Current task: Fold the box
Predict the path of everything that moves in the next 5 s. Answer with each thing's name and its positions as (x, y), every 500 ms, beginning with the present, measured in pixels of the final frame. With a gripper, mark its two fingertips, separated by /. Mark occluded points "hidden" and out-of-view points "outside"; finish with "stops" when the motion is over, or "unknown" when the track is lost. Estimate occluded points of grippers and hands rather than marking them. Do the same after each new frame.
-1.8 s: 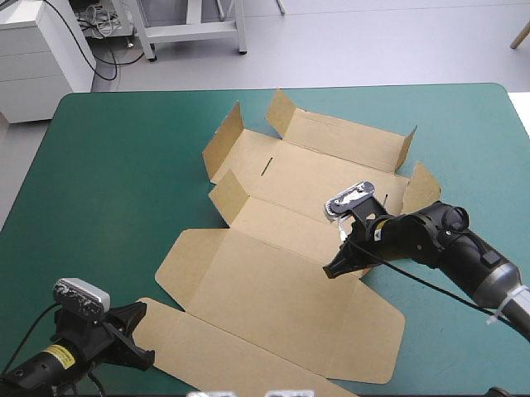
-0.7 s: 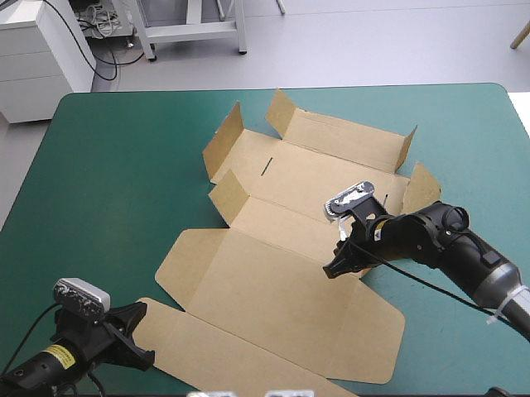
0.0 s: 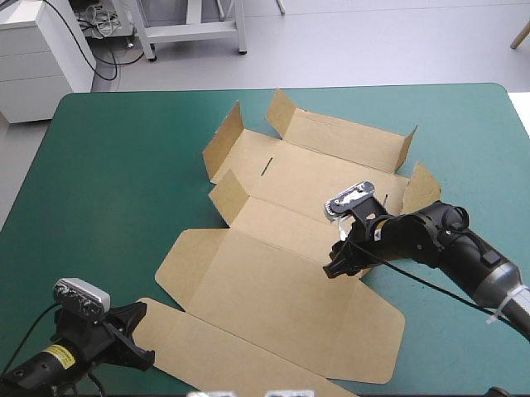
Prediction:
right gripper: (332, 259)/(354, 232) (364, 235)/(384, 206) (397, 211)/(414, 180) (429, 188)/(445, 155) (420, 193)/(429, 161) (411, 199)/(414, 168) (412, 211)/(411, 179) (419, 229)/(416, 195) (403, 228)/(411, 208) (375, 236)/(401, 244) (367, 248)/(390, 254)

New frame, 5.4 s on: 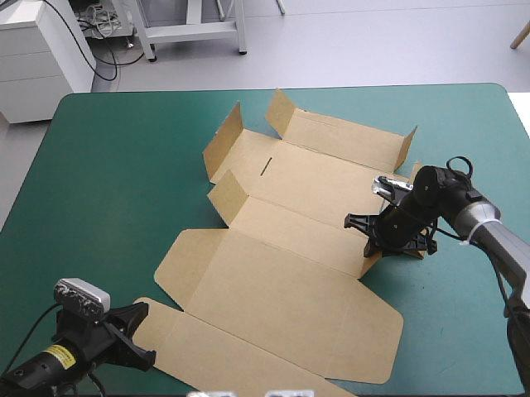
brown cardboard box: (290, 252) (296, 256) (310, 246) (290, 245) (247, 262) (232, 279) (231, 284) stops
left gripper: (147, 305)/(155, 355) (147, 305)/(155, 355) (147, 305)/(155, 355) (147, 305)/(155, 355) (147, 305)/(155, 355) (147, 305)/(155, 355) (147, 305)/(155, 355) (147, 305)/(155, 355) (147, 305)/(155, 355) (146, 301)/(153, 347) (161, 232)/(173, 251)
right gripper: (367, 255)/(383, 256) (374, 251)/(379, 252) (375, 207)/(380, 206) (329, 179)/(333, 177) (278, 180)/(280, 176) (252, 193)/(254, 189) (294, 176)/(300, 164) (359, 148)/(373, 127) (423, 186)/(440, 159) (434, 247)/(455, 222) (431, 249)/(452, 225)

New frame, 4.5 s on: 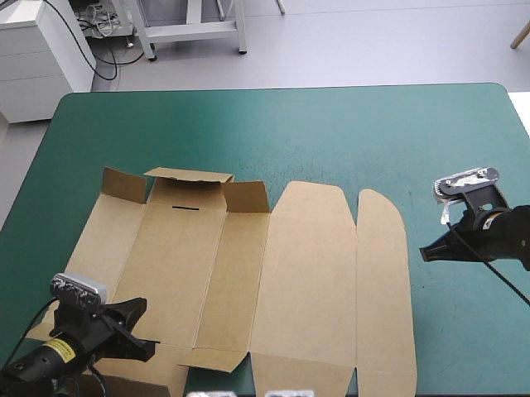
brown cardboard box: (232, 286) (232, 286) (232, 286) (232, 286) (232, 286) (232, 286) (233, 286) (235, 286) (241, 285) (248, 283) (254, 281)
left gripper: (146, 301)/(153, 347) (162, 226)/(174, 243) (80, 215)/(86, 213) (46, 225)/(50, 215) (67, 249)/(60, 246) (86, 273)/(69, 277) (103, 280)/(80, 289) (122, 278)/(93, 290) (124, 282)/(104, 290) (120, 288)/(114, 290) (124, 287)/(120, 290)

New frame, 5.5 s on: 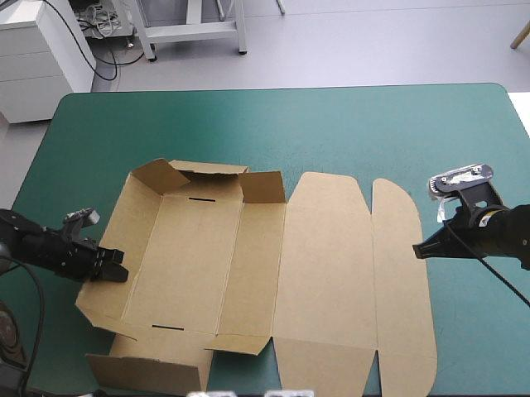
brown cardboard box: (257, 275) (266, 254) (290, 251) (316, 260) (325, 266) (327, 269) stops
left gripper: (128, 275)/(124, 277) (142, 216)/(139, 217) (187, 176)/(184, 174) (251, 168)/(250, 164) (286, 168)/(286, 163) (285, 177)/(285, 171) stops
right gripper: (431, 247)/(451, 222) (431, 247)/(451, 222) (430, 247)/(450, 223) (428, 247)/(449, 223) (428, 250)/(448, 226) (427, 256)/(444, 232) (426, 262)/(432, 235) (426, 267)/(418, 236) (421, 234)/(417, 201) (415, 145)/(412, 115) (422, 139)/(430, 112)

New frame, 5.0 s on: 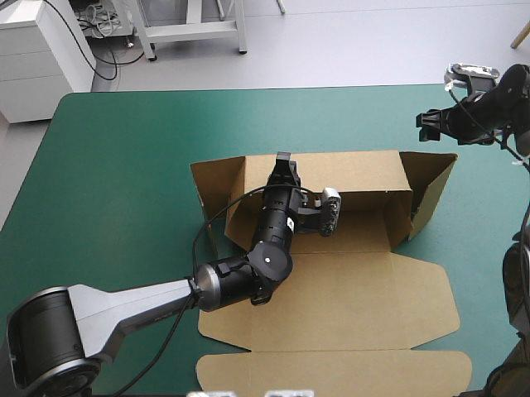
right gripper: (422, 139)/(431, 112) (420, 172)/(426, 148) (416, 209)/(420, 187) (404, 222)/(408, 215) (395, 225)/(398, 219) (386, 228)/(388, 222) (381, 226)/(382, 221) (380, 219)/(382, 214) (384, 210)/(392, 205) (386, 201)/(402, 196) (380, 198)/(393, 194)

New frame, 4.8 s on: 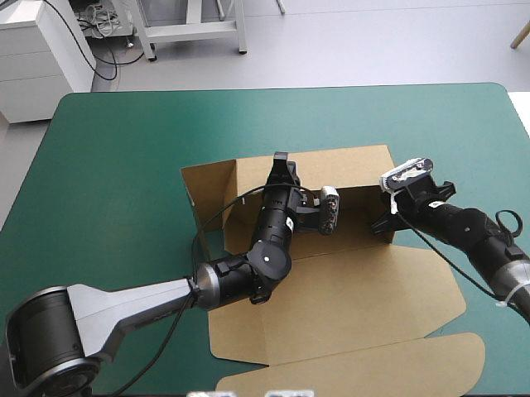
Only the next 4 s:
brown cardboard box: (329, 266) (325, 268) (320, 269) (319, 265) (321, 262) (324, 259) (322, 257) stops
left gripper: (288, 177)/(289, 168) (300, 193)/(305, 166) (332, 217)/(342, 180) (315, 223)/(327, 191) (214, 200)/(225, 183) (113, 177)/(123, 175) (104, 180)/(114, 176) (101, 185)/(110, 178) (100, 189)/(108, 180)
right gripper: (380, 198)/(397, 194) (379, 198)/(387, 195) (377, 195)/(384, 192) (377, 187)/(383, 185) (372, 179)/(379, 177) (367, 172)/(374, 170) (363, 168)/(373, 165) (360, 164)/(371, 161) (357, 169)/(369, 166)

